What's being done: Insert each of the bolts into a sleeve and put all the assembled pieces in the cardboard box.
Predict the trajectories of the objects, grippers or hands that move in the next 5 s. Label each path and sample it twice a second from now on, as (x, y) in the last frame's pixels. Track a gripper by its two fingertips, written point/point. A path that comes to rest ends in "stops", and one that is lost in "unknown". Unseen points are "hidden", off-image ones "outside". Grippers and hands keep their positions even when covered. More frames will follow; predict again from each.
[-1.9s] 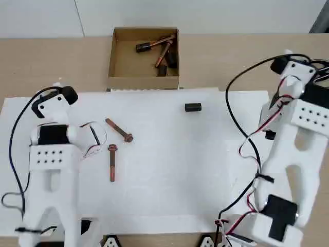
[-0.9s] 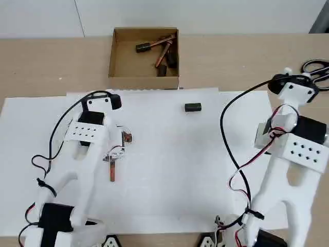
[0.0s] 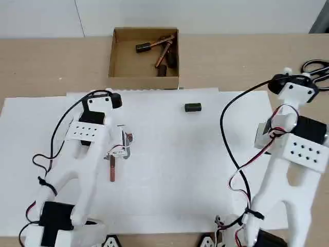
copper bolt: (113, 163) (113, 163) (113, 163) (115, 163) (117, 152) (118, 139) (119, 136) (121, 136) (123, 132) (131, 135) (143, 143)
black sleeve: (269, 148) (269, 148) (269, 148) (269, 148) (258, 144) (245, 139) (238, 139) hidden hidden hidden hidden
left gripper: (104, 158)/(126, 158) (105, 157)/(126, 157) (102, 158)/(123, 159) (110, 156)/(119, 157) (112, 146)/(120, 147) (112, 134)/(122, 135) (111, 129)/(122, 129) (110, 128)/(121, 126) (110, 124)/(121, 120) (118, 127)/(129, 122) (131, 134)/(142, 130)
right gripper: (264, 145)/(275, 148) (264, 145)/(275, 148) (264, 145)/(275, 148) (264, 145)/(275, 148) (253, 143)/(264, 144) (239, 140)/(251, 140) (223, 142)/(235, 141) (202, 150)/(213, 147) (178, 157)/(189, 152) (160, 163)/(170, 156) (155, 163)/(164, 156)

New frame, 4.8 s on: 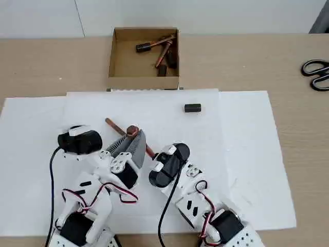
copper bolt: (142, 143) (144, 144) (145, 144) (146, 143) (147, 142) (148, 142) (149, 144) (151, 149) (152, 156) (153, 157) (158, 157)
left gripper: (130, 134)/(141, 130) (132, 135)/(144, 131) (133, 135)/(146, 132) (135, 133)/(147, 130) (136, 132)/(149, 128) (137, 132)/(149, 128) (138, 134)/(150, 131) (141, 141)/(153, 139) (144, 149)/(157, 149) (138, 143)/(153, 143) (118, 130)/(130, 131)

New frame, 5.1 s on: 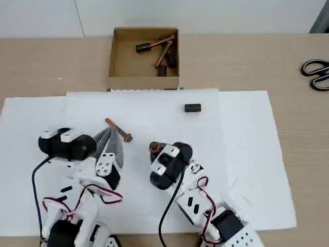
copper bolt: (159, 156) (198, 134) hidden hidden hidden hidden hidden (156, 57) stops
left gripper: (110, 127)/(116, 128) (100, 141)/(105, 143) (98, 142)/(103, 143) (93, 142)/(98, 143) stops
right gripper: (155, 159)/(164, 152) (192, 136)/(203, 132) (201, 93)/(212, 90) (167, 59)/(176, 52) (158, 52)/(167, 43) (152, 48)/(161, 34) (153, 47)/(165, 31) (167, 67)/(180, 57) (184, 98)/(191, 88) (198, 122)/(194, 101) (197, 114)/(194, 99)

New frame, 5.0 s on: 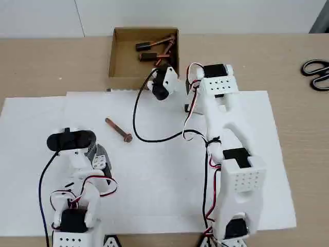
copper bolt: (119, 130) (119, 130) (119, 130) (115, 131) (112, 132) stops
black sleeve: (193, 108) (193, 108) (193, 108) (194, 117) (198, 118) (201, 106) hidden hidden hidden hidden hidden
white paper sheet: (144, 154) (144, 154) (144, 154) (139, 156) (133, 158) stops
left gripper: (93, 142)/(98, 143) (93, 142)/(98, 143) (93, 142)/(98, 143) (93, 142)/(98, 143) (93, 142)/(98, 143) (91, 141)/(96, 142) (88, 140)/(93, 141) (85, 139)/(90, 139) (82, 135)/(89, 135) (84, 131)/(94, 130) (93, 135)/(106, 132)
right gripper: (197, 114)/(194, 99) (197, 118)/(194, 101) (195, 118)/(195, 101) (194, 125)/(194, 111) (194, 123)/(194, 112) (203, 118)/(206, 109) (222, 133)/(228, 129) (241, 149)/(250, 149) (252, 159)/(264, 162) stops

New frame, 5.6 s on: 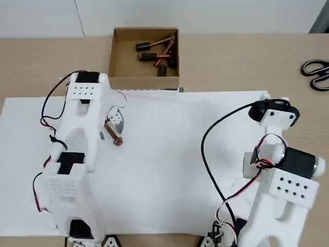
copper bolt: (112, 132) (112, 132) (112, 132) (111, 133) (111, 133) (113, 132) (113, 133) (108, 113) (92, 118) (85, 130) (89, 132)
white paper sheet: (133, 158) (133, 158) (133, 158) (133, 158) (132, 159) (130, 161) (125, 162) stops
left gripper: (103, 139)/(120, 134) (107, 137)/(117, 133) (108, 137)/(115, 133) (108, 137)/(115, 134) (109, 139)/(118, 135) (113, 142)/(126, 139) (112, 143)/(121, 140) (109, 121)/(118, 116) (97, 124)/(101, 116) (87, 133)/(94, 119) (85, 132)/(98, 117)

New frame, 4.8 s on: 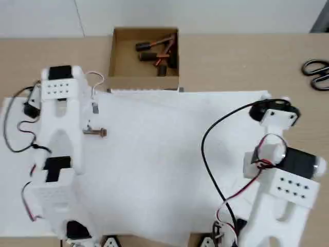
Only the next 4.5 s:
left gripper: (86, 132)/(96, 112) (83, 133)/(100, 123) (80, 133)/(104, 135) (86, 135)/(97, 129) (91, 137)/(90, 123) (96, 138)/(95, 125) (100, 139)/(99, 126) (99, 134)/(98, 126) (99, 133)/(98, 125) (99, 131)/(98, 124)

